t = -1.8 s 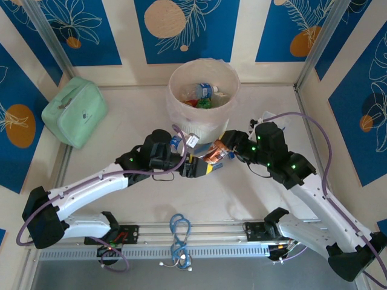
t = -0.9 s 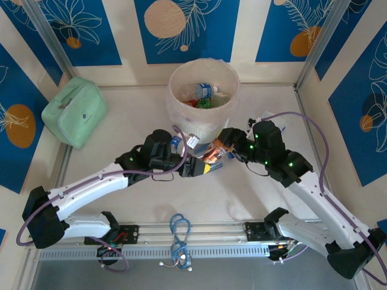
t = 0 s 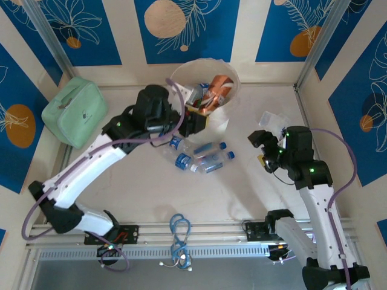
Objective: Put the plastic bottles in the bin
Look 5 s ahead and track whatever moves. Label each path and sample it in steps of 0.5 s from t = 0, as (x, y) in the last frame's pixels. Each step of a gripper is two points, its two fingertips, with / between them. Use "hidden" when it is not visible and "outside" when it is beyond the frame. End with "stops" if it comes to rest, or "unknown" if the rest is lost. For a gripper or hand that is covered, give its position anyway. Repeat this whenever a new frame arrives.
orange-labelled plastic bottle: (215, 95) (213, 59) (204, 67) (199, 82) (199, 97) stops
robot's left gripper: (201, 113)/(207, 117) (202, 77)/(209, 79) (191, 85)/(197, 87) (184, 88)/(196, 91) (176, 83)/(192, 86) (162, 121)/(174, 122) (163, 145)/(173, 144) (165, 149)/(174, 148) (167, 150)/(176, 149) (169, 151)/(179, 149) (184, 152)/(194, 151)
robot's right gripper: (253, 136)/(261, 154) (252, 140)/(260, 157) (252, 144)/(259, 161) (252, 144)/(260, 162) (247, 146)/(256, 163) (236, 149)/(245, 164) (232, 149)/(239, 161) (230, 149)/(236, 159) (230, 152)/(234, 158) (236, 148)/(239, 153) (239, 143)/(242, 147)

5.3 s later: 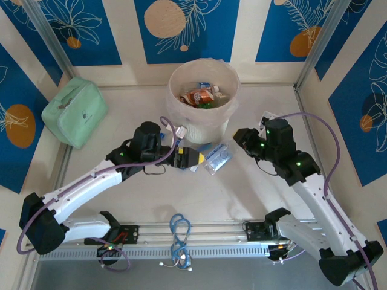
clear bottle with pale blue label: (221, 155) (218, 150) (216, 149) (216, 148) (215, 145) (212, 108) (208, 74) (201, 69) (197, 78) (187, 88) (187, 88)
robot's left gripper: (195, 155)/(204, 157) (203, 155)/(213, 160) (206, 155)/(214, 159) (207, 156)/(213, 159) (207, 155)/(213, 158) (201, 120)/(209, 126) (198, 77)/(209, 81) (190, 77)/(201, 81) (186, 83)/(201, 89) (179, 78)/(196, 82) (164, 121)/(178, 123)
robot's right gripper: (237, 132)/(241, 137) (232, 128)/(235, 132) (230, 127)/(233, 131) (228, 127)/(231, 132) (230, 123)/(237, 135) (255, 131)/(261, 147) (249, 142)/(256, 157) (248, 145)/(256, 160) (249, 148)/(256, 163) (247, 147)/(255, 161) (235, 140)/(242, 153)

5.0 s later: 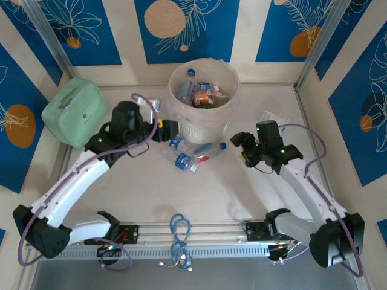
clear bottle with red and blue label: (208, 151) (208, 151) (208, 151) (208, 151) (209, 152) (215, 154) (218, 158) (218, 159) (215, 156) (213, 154) (213, 151)
robot's left gripper: (164, 120)/(178, 122) (161, 142)/(172, 142) (161, 145)/(172, 145) (161, 147)/(172, 146) (161, 147)/(172, 147) (162, 149)/(175, 148) (181, 154)/(192, 156) (195, 156)/(206, 160) (203, 155)/(209, 157) (205, 157)/(210, 159) (206, 160)/(210, 161)
robot's right gripper: (235, 140)/(242, 153) (229, 141)/(235, 153) (224, 139)/(229, 149) (224, 141)/(227, 149) (224, 143)/(226, 148) (232, 141)/(234, 146) (242, 148)/(244, 152) (237, 137)/(240, 141) (232, 134)/(235, 137) (230, 132)/(233, 135) (233, 128)/(235, 132)

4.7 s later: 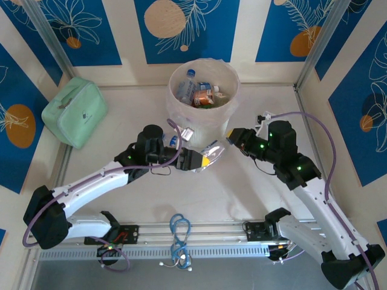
clear bottle with red and blue label: (213, 153) (213, 149) (212, 149) (213, 125) (217, 74) (217, 79) (220, 85) (224, 92) stops
robot's left gripper: (206, 159)/(210, 160) (206, 160)/(210, 161) (205, 158)/(208, 160) (200, 133)/(206, 138) (206, 81)/(218, 85) (202, 88)/(214, 90) (203, 90)/(221, 90) (170, 92)/(189, 91) (140, 147)/(155, 140) (149, 149)/(161, 140) (160, 155)/(173, 146)
robot's right gripper: (231, 131)/(233, 134) (233, 128)/(235, 132) (232, 127)/(236, 133) (253, 124)/(261, 139) (253, 138)/(262, 151) (253, 144)/(261, 157) (254, 146)/(262, 159) (247, 150)/(256, 162) (233, 154)/(243, 164) (226, 156)/(238, 165) (221, 157)/(233, 165)

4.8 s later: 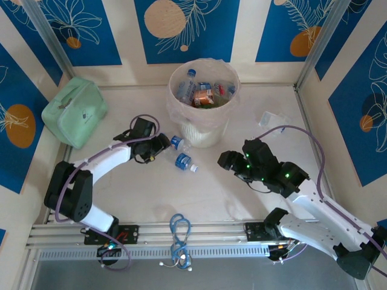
blue-labelled bottle with white cap: (180, 160) (180, 161) (180, 163) (180, 164) (184, 163) (187, 162) (187, 159) (199, 126) (211, 89) (210, 87) (204, 102)
robot's left gripper: (156, 153)/(169, 143) (163, 155)/(176, 146) (167, 157)/(178, 149) (167, 156)/(177, 150) (174, 151)/(183, 146) (178, 146)/(187, 143) (178, 146)/(189, 142) (135, 119)/(153, 110) (133, 145)/(151, 134) (136, 147)/(153, 135) (139, 145)/(154, 133)
robot's right gripper: (222, 156)/(234, 165) (221, 157)/(233, 165) (221, 157)/(233, 165) (219, 159)/(231, 166) (195, 155)/(213, 159) (180, 161)/(196, 161) (182, 161)/(194, 161) (188, 138)/(199, 140) (207, 82)/(218, 88) (208, 77)/(222, 85) (207, 82)/(222, 90)

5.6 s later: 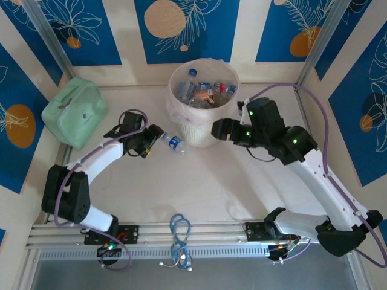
blue-labelled bottle with blue cap: (174, 143) (174, 143) (174, 143) (174, 144) (171, 145) (166, 146) (171, 134) (176, 130) (180, 127) (213, 78) (213, 73)
robot's left gripper: (152, 146)/(162, 133) (160, 142)/(169, 129) (166, 142)/(175, 129) (168, 145)/(176, 135) (166, 148)/(173, 139) (158, 140)/(166, 132) (168, 129)/(173, 122) (174, 125)/(177, 118) (174, 128)/(179, 115) (144, 126)/(159, 119) (138, 142)/(157, 136)
robot's right gripper: (216, 125)/(231, 131) (209, 141)/(225, 146) (207, 143)/(223, 148) (208, 144)/(224, 148) (210, 144)/(225, 148) (191, 153)/(209, 154) (175, 145)/(194, 145) (173, 143)/(187, 144) (178, 139)/(190, 139) (213, 88)/(225, 92) (208, 78)/(221, 81)

